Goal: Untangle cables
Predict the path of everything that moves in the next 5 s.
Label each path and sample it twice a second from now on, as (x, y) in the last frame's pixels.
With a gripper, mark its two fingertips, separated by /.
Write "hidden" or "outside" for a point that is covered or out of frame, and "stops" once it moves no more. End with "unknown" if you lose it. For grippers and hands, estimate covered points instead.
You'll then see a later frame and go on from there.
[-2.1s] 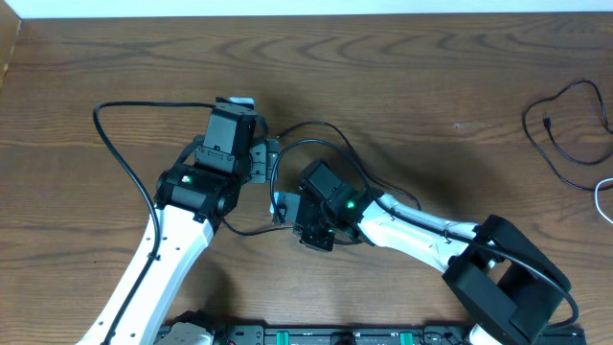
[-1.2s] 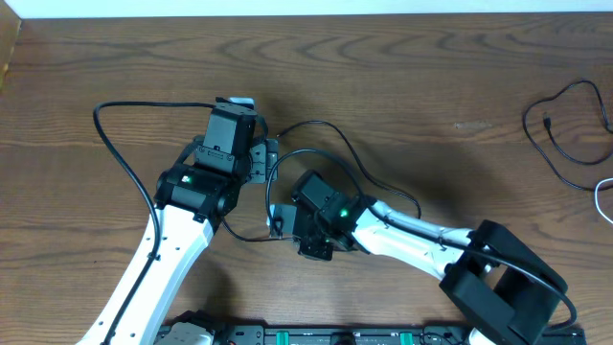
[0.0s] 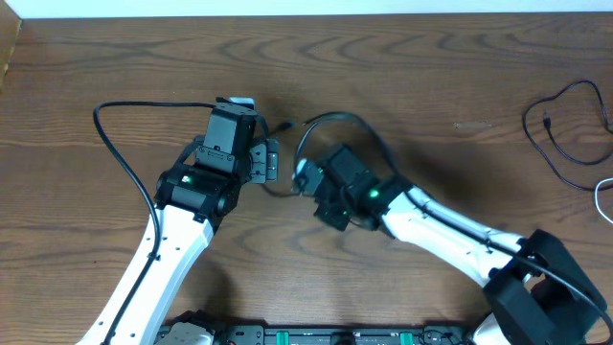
black USB cable: (333, 171) (385, 151) (436, 144) (472, 134) (477, 116) (477, 105) (476, 103) (475, 103) (473, 100) (465, 93) (450, 78)
robot's right gripper: (321, 198)/(321, 198) (358, 160)/(358, 160) (412, 151)/(412, 151) (447, 124)/(447, 124) (435, 99)/(435, 99) (418, 88)/(461, 84) (428, 120)/(465, 114) (456, 144)/(501, 150) (452, 166)/(489, 183) (462, 147)/(462, 147) (439, 118)/(439, 118)

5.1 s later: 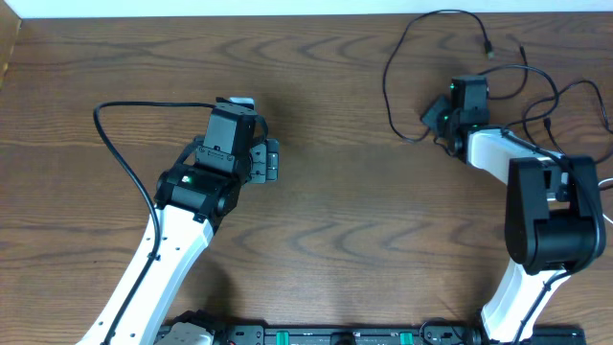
black USB cable: (447, 75) (424, 60) stops
robot's left gripper: (221, 144)/(268, 148) (221, 144)/(267, 148) (221, 145)/(267, 148) (221, 144)/(268, 148) (221, 144)/(267, 148) (221, 144)/(267, 148) (221, 144)/(267, 148) (221, 144)/(268, 148) (221, 144)/(267, 148) (219, 150)/(265, 154) (222, 162)/(267, 165)
robot's right gripper: (435, 111)/(435, 111) (407, 79)/(409, 81) (391, 87)/(425, 103) (412, 113)/(458, 124) (429, 136)/(480, 146) (442, 144)/(494, 155) stops

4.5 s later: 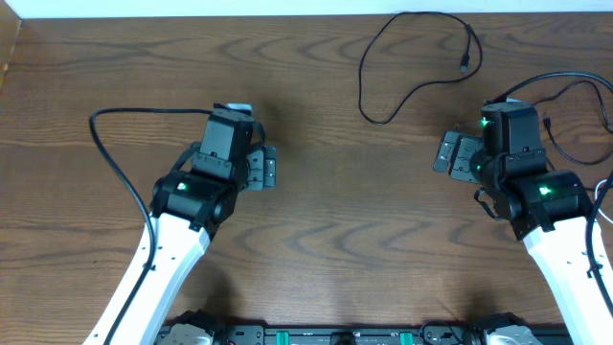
robot's left gripper: (218, 151)/(265, 155) (223, 162)/(268, 165) (223, 184)/(266, 190) (206, 198)/(248, 199) (192, 198)/(234, 195) (187, 197)/(230, 194) (186, 194)/(229, 191) (185, 193)/(227, 189) (173, 198)/(215, 190) stops

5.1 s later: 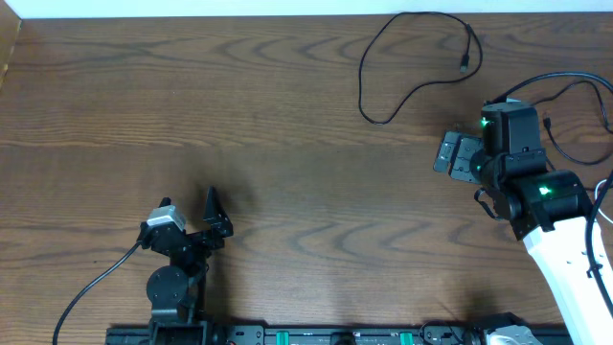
robot's right gripper: (443, 143)/(496, 155) (443, 143)/(496, 155) (443, 143)/(496, 155) (443, 143)/(496, 155) (443, 143)/(496, 155) (443, 143)/(496, 155) (443, 143)/(496, 155) (444, 143)/(497, 155) (464, 141)/(518, 155) (470, 154)/(525, 152) (455, 182)/(507, 179)

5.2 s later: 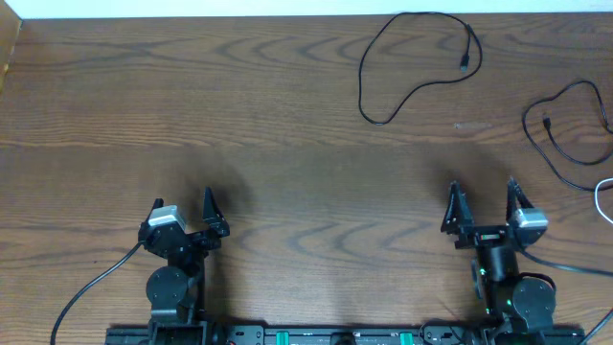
robot's right gripper: (454, 186)/(505, 184) (447, 194)/(499, 191) (444, 197)/(498, 189) (455, 193)/(509, 191) (456, 193)/(510, 191) (474, 190)/(530, 194) (491, 190)/(548, 199) (472, 190)/(528, 194) stops

